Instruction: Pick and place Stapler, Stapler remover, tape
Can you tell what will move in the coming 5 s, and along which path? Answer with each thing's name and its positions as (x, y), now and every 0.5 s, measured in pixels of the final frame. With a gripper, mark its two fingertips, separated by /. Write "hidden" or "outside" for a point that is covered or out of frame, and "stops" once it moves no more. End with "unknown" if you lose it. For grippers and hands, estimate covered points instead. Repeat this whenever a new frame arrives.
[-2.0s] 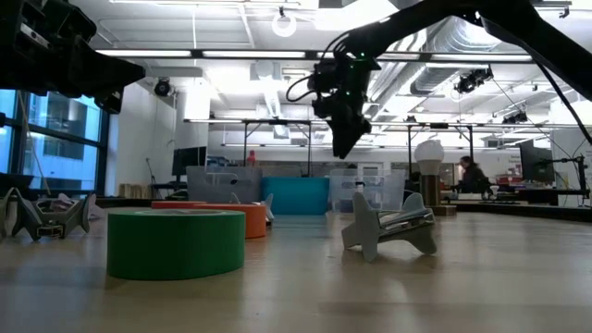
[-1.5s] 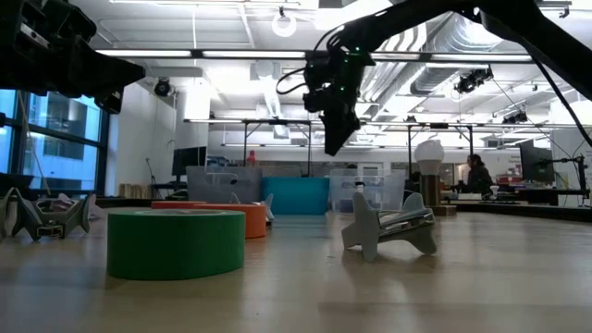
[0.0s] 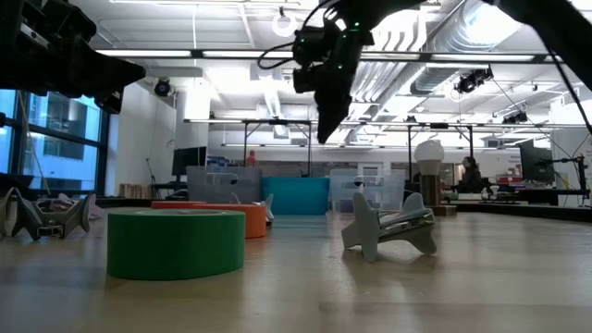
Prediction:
robot's right gripper: (321, 139)/(322, 142) (350, 149)/(349, 151) (347, 147)/(347, 150) (340, 143)/(346, 148) (347, 154)/(353, 160) (354, 149)/(363, 157) (374, 159)/(384, 170) (403, 176)/(409, 190) (403, 197)/(407, 213) (385, 194)/(391, 209) (390, 195)/(401, 217)

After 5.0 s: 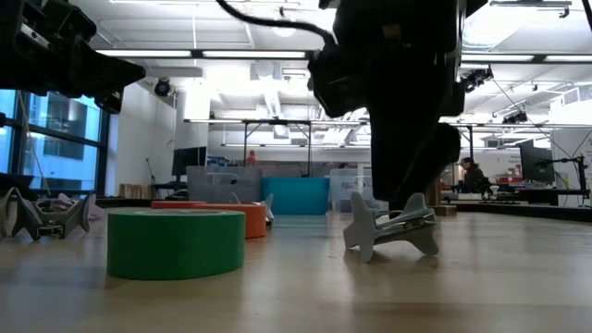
grey staple remover: (390, 228) (390, 228) (392, 224) (370, 196) (292, 118) (307, 143) (306, 167) hidden hidden hidden hidden
robot's right gripper: (391, 198)/(402, 220) (407, 236)/(414, 246) (418, 247)/(418, 249) (379, 217)/(379, 219) (296, 126)/(298, 128) (313, 149)/(314, 149) (309, 171)/(309, 170) (308, 175)/(307, 173) (311, 138)/(311, 139) (315, 118)/(314, 122) (340, 104)/(340, 107)

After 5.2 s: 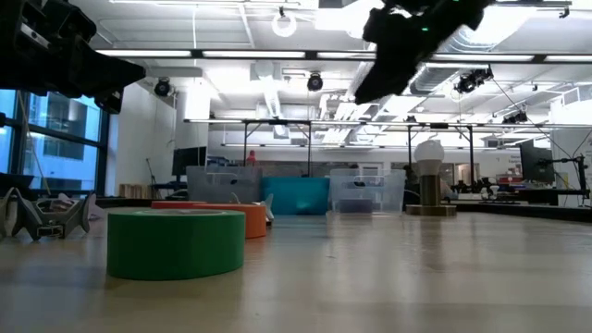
robot's left gripper: (140, 58)/(140, 58) (140, 58)/(140, 58) (140, 58)/(140, 58) (140, 58)/(140, 58) (140, 58)/(140, 58) (140, 58)/(140, 58) (140, 58)/(140, 58) (140, 58)/(140, 58) (143, 33)/(143, 33) outside (155, 15)/outside
robot's right gripper: (357, 98)/(356, 104) (422, 88)/(420, 106) (462, 71)/(451, 91) (490, 58)/(471, 78) (485, 74)/(468, 88) (471, 83)/(459, 95) stops

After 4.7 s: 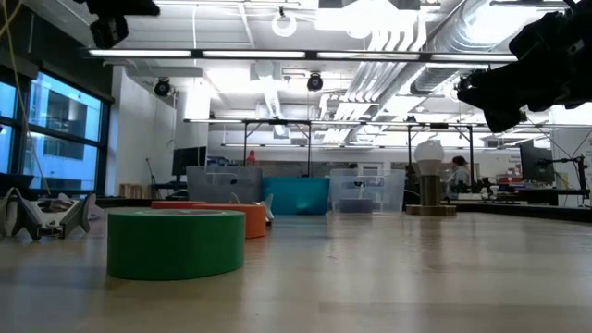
robot's left gripper: outside (121, 41)/(144, 17) (4, 49)/(61, 45) outside outside outside outside outside outside outside outside

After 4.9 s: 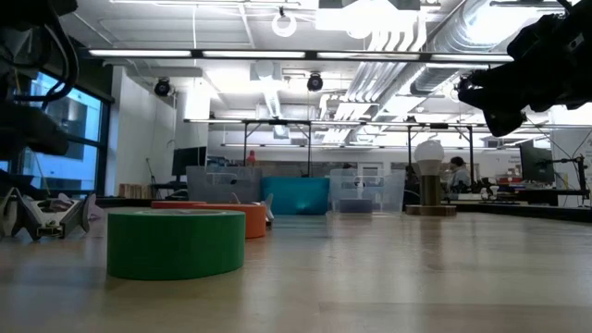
red tape roll: hidden hidden (2, 113) (54, 120) (157, 133) (190, 133) (216, 137) (215, 153) (212, 166) (209, 177) (211, 182)
robot's left gripper: outside outside outside (77, 115)/(114, 108) (164, 126)/(188, 114) (198, 123)/(214, 109) (220, 122)/(232, 108) (223, 142)/(237, 134) (213, 157)/(230, 152) (208, 169)/(225, 165) (206, 170)/(228, 165)

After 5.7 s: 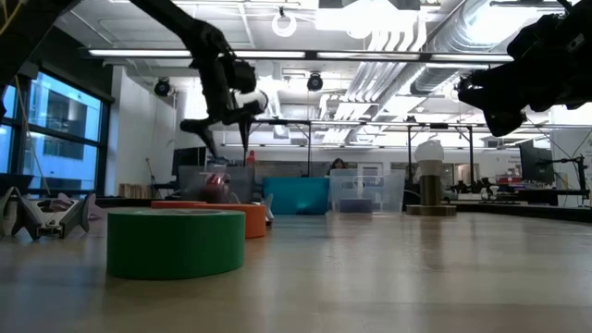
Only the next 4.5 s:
lilac staple remover: (80, 207) (80, 207) (80, 207) (80, 207) (80, 207) (80, 207) (79, 207) (77, 206) (139, 173) (201, 140)
robot's left gripper: (216, 147)/(244, 140) (190, 108)/(214, 105) (167, 91)/(193, 90) (89, 108)/(123, 113) (61, 165)/(103, 170) (53, 188)/(96, 194) (48, 195)/(89, 201) (61, 196)/(76, 198) (112, 173)/(125, 172) (211, 130)/(220, 127)

